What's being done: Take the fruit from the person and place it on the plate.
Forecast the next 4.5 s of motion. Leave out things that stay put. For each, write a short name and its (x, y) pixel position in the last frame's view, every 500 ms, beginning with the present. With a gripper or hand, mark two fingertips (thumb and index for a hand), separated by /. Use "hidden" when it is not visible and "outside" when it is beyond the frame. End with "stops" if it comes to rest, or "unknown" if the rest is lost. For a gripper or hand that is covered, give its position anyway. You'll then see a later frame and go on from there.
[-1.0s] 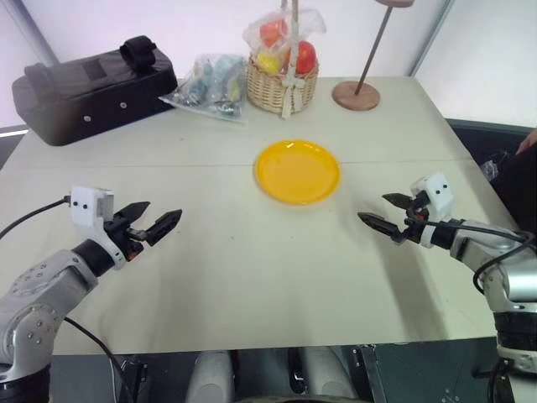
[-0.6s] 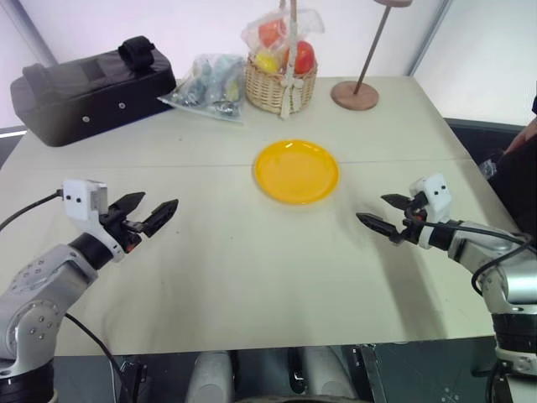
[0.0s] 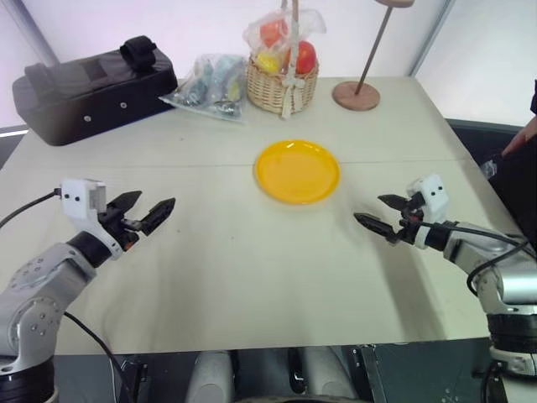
orange fruit: hidden (456, 116) (336, 130) (341, 130) (345, 129) (350, 129) (332, 139) (295, 160) (298, 164) (300, 168)
left gripper: (142, 191)/(175, 198) (140, 188)/(174, 196) (141, 186)/(175, 195) (179, 177)/(202, 200) (189, 176)/(211, 201) (190, 185)/(212, 209) (184, 191)/(209, 214) (178, 192)/(204, 213) (170, 186)/(198, 204) (162, 179)/(193, 195)
right gripper: (353, 213)/(378, 196) (351, 213)/(375, 196) (351, 211)/(375, 194) (351, 210)/(376, 193) (344, 164)/(371, 149) (329, 135)/(355, 120) (311, 143)/(335, 129) (279, 165)/(300, 151) (292, 146)/(319, 130) (306, 127)/(337, 108)
person's hand: (516, 149)/(502, 155) (465, 100)/(425, 116) (341, 109)/(305, 124) (346, 110)/(310, 126) (349, 108)/(311, 127) (351, 105)/(317, 127) (390, 119)/(372, 133) (502, 160)/(498, 159) stops

